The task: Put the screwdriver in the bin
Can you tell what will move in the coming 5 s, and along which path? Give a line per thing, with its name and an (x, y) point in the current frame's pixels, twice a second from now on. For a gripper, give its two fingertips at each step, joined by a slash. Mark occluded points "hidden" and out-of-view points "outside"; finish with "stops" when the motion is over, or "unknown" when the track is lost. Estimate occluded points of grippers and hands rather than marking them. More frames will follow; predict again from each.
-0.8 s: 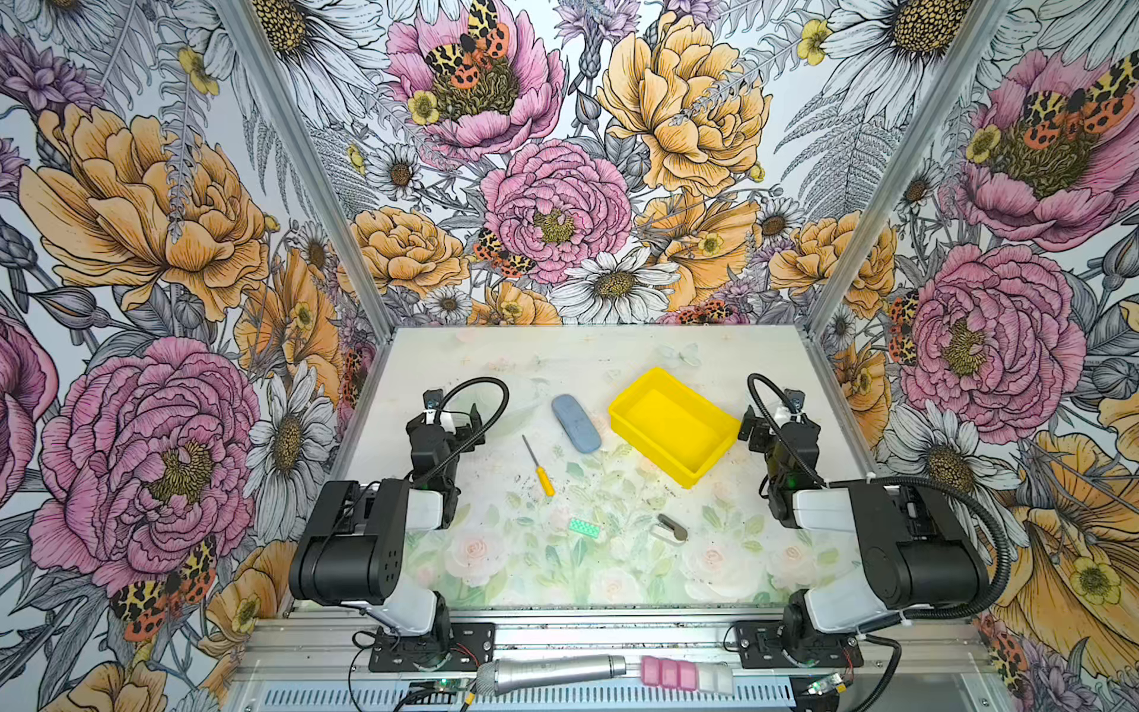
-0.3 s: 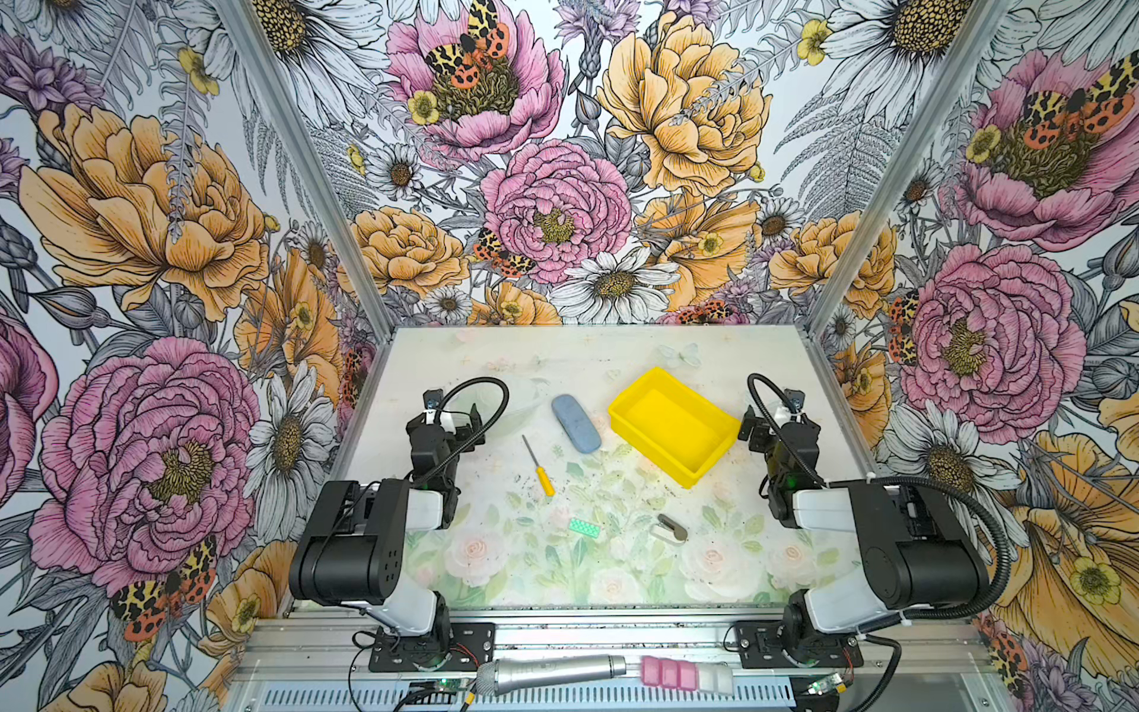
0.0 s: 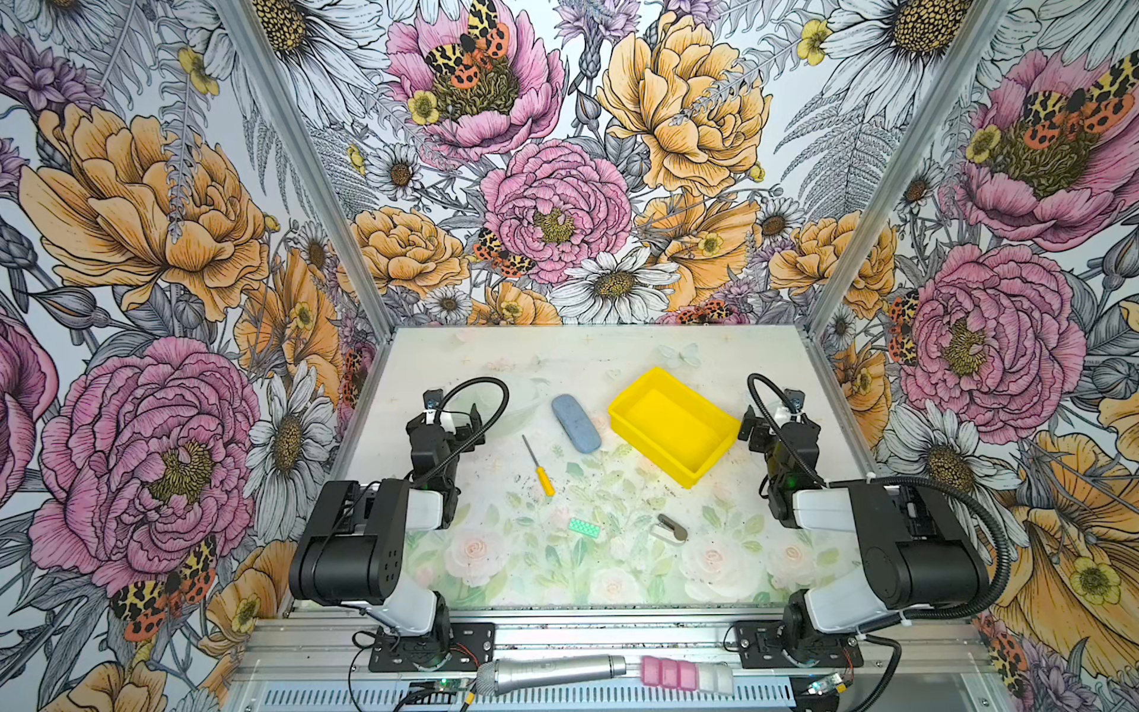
yellow-handled screwdriver: (539, 468) (539, 468) (539, 468) (539, 468) (539, 468) (539, 468) hidden hidden (558, 437) (626, 417) (675, 408)
left gripper: (445, 413)/(475, 408) (440, 397)/(470, 391) (436, 381)/(466, 376) (461, 405)/(483, 414) (475, 424)/(494, 440) (480, 442)/(500, 458) (481, 445)/(500, 461) (482, 441)/(500, 457) (498, 434)/(513, 451) (543, 422)/(552, 442) (577, 413)/(580, 436)
right gripper: (747, 413)/(776, 417) (742, 393)/(770, 396) (731, 374)/(760, 377) (627, 438)/(632, 423) (555, 484)/(546, 461) (537, 491)/(551, 478) (539, 488)/(548, 480) (540, 474)/(548, 467) (563, 458)/(571, 451) (628, 438)/(638, 433) (676, 428)/(687, 424)

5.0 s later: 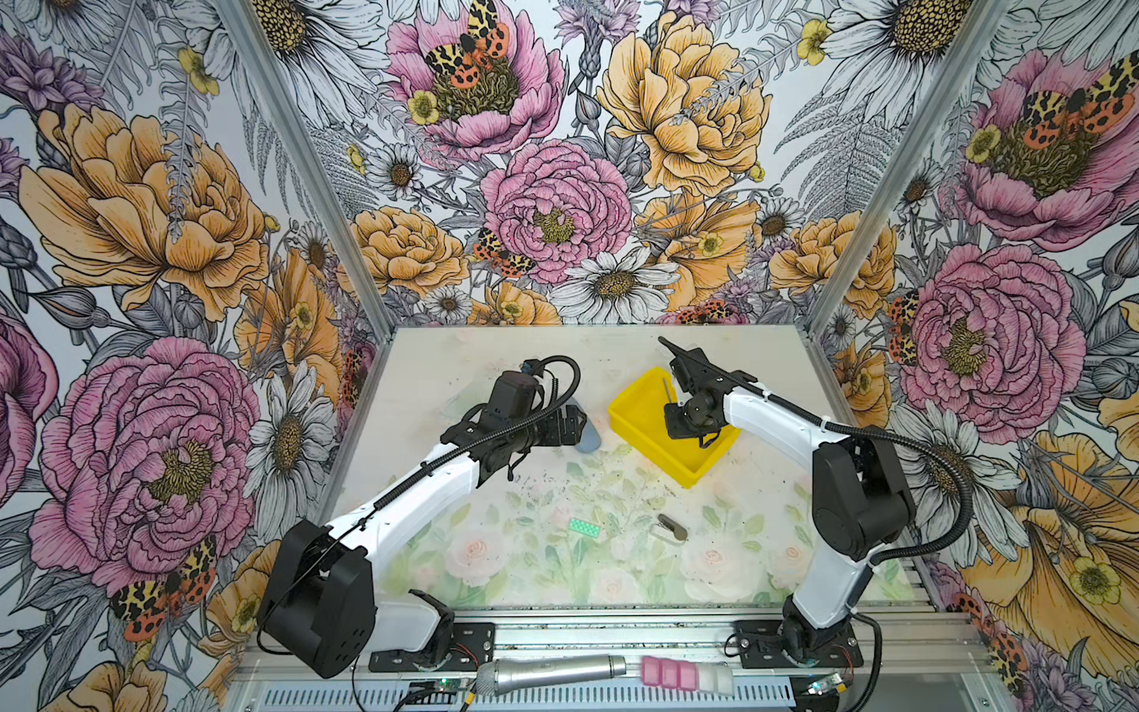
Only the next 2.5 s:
left gripper: (577, 413)/(580, 436) (560, 407)/(564, 429) (538, 400)/(545, 421) (456, 417)/(486, 413) (445, 413)/(475, 411) (436, 413)/(466, 408)
right gripper: (676, 429)/(687, 425) (671, 431)/(686, 425) (670, 427)/(681, 412) (742, 424)/(756, 404) (751, 418)/(780, 422) (749, 417)/(778, 420)

